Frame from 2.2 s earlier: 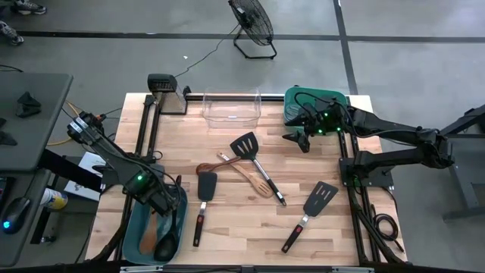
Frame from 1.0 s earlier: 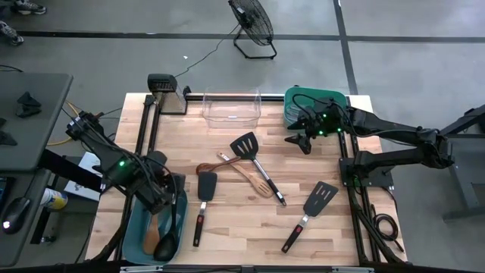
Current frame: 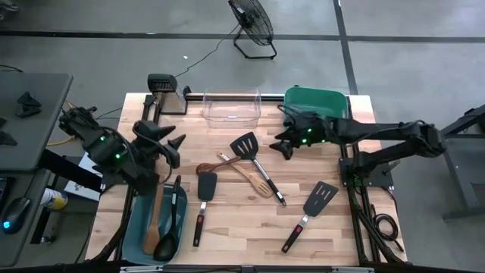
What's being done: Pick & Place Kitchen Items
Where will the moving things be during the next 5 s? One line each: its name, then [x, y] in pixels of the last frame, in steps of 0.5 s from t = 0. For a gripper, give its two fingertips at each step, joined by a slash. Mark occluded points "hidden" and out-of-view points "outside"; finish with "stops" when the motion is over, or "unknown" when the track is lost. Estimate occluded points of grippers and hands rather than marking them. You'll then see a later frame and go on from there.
wide black slotted turner: [256, 165] [256, 165] [256, 165] [256, 165] [257, 164] [258, 163] [259, 162] [259, 162] [261, 161] [257, 148] [253, 129]
robot's right gripper: [270, 145]/[275, 138] [257, 154]/[264, 147] [260, 169]/[267, 163] [261, 171]/[268, 164] [261, 175]/[269, 168] [267, 175]/[271, 171] [268, 175]/[270, 173] [268, 175]/[270, 174] [267, 171]/[269, 169] [264, 160]/[266, 159] [258, 143]/[259, 140]

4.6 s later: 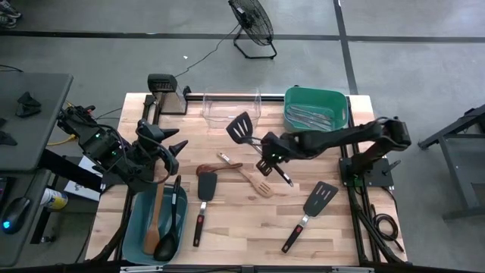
wide black slotted turner: [256, 146] [252, 124] [252, 120] [257, 118] [259, 117] [258, 119] [258, 120] [258, 121] [258, 121] [252, 118] [239, 129]
robot's left gripper: [180, 130]/[188, 140] [184, 128]/[193, 138] [216, 126]/[224, 136] [242, 118]/[251, 129] [258, 115]/[267, 130] [264, 118]/[273, 132] [267, 122]/[271, 129] [268, 123]/[270, 126] [268, 124]/[270, 127] [262, 121]/[264, 124] [251, 134]/[251, 138]
robot's right gripper: [263, 157]/[264, 156] [258, 140]/[259, 137] [256, 133]/[257, 131] [261, 131]/[261, 128] [264, 132]/[264, 129] [264, 136]/[263, 133] [264, 137]/[263, 134] [265, 137]/[264, 134] [265, 139]/[263, 132] [271, 141]/[268, 130] [285, 133]/[283, 122]

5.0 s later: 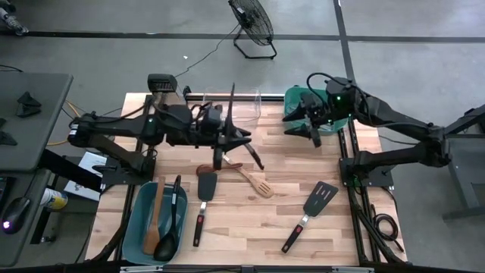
wide black slotted turner: [239, 129] [231, 132] [233, 121] [235, 104] [214, 111] [193, 138] [181, 159] [173, 176] [165, 186] [163, 191] [163, 196]
robot's left gripper: [251, 134]/[251, 138] [246, 141]/[245, 146] [248, 129]/[247, 133] [244, 105]/[245, 109] [221, 121]/[223, 123] [194, 148]/[197, 150] [182, 163]/[185, 165] [173, 180]/[176, 182] [164, 188]/[167, 190] [157, 197]/[160, 199] [162, 201]/[165, 202]

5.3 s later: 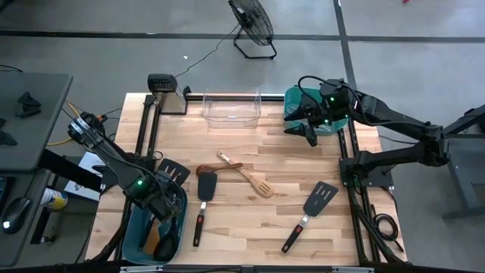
robot's left gripper: [159, 201]/[163, 202] [160, 201]/[166, 204] [159, 200]/[165, 203] [158, 198]/[165, 200] [176, 175]/[182, 178] [186, 146]/[192, 150] [198, 128]/[203, 134] [212, 123]/[215, 130] [213, 123]/[216, 130] [214, 125]/[216, 132] [215, 130]/[216, 137]
robot's right gripper: [285, 131]/[284, 121] [285, 132]/[284, 121] [285, 133]/[285, 122] [286, 133]/[286, 123] [289, 137]/[290, 128] [300, 147]/[303, 140] [309, 158]/[318, 154] [310, 173]/[320, 171] [313, 197]/[324, 195] [304, 214]/[316, 214] [295, 222]/[310, 224]

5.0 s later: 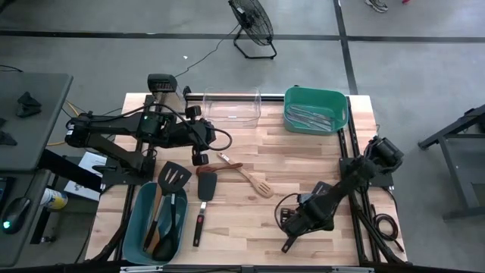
long slotted spatula with red-black handle: [311, 213] [309, 213] [306, 212] [301, 210] [293, 203] [283, 191] [278, 162] [281, 124] [282, 102] [281, 91] [278, 90]
robot's left gripper: [215, 130]/[216, 137] [214, 130]/[215, 137] [214, 130]/[215, 137] [214, 130]/[215, 137] [214, 131]/[215, 138] [216, 132]/[217, 140] [219, 133]/[220, 141] [231, 132]/[232, 139] [259, 133]/[261, 140] [272, 126]/[276, 137] [277, 121]/[281, 133]
robot's right gripper: [295, 222]/[310, 224] [293, 223]/[307, 225] [293, 221]/[301, 222] [292, 219]/[297, 220] [290, 218]/[294, 218] [276, 205]/[281, 205] [269, 177]/[273, 176] [275, 142]/[278, 141] [279, 119]/[282, 116] [278, 114]/[279, 110] [276, 118]/[275, 113]

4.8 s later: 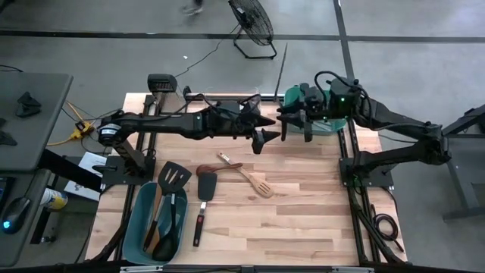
long slotted spatula with red-black handle: [280, 91] [274, 89] [270, 89] [268, 90] [262, 88] [255, 84] [250, 87] [244, 90] [241, 91] stops
robot's left gripper: [276, 121]/[280, 133] [277, 121]/[282, 132] [278, 122]/[281, 132] [278, 126]/[280, 130] [276, 127]/[278, 131] [253, 120]/[255, 122] [231, 106]/[232, 109] [225, 111]/[226, 113] [220, 111]/[221, 113] [219, 111]/[220, 113] [219, 114]/[221, 117]
robot's right gripper: [278, 116]/[278, 111] [270, 118]/[269, 113] [266, 116]/[266, 111] [266, 117]/[266, 112] [269, 121]/[269, 108] [284, 115]/[287, 100] [288, 104]/[297, 92] [296, 90]/[308, 82] stops

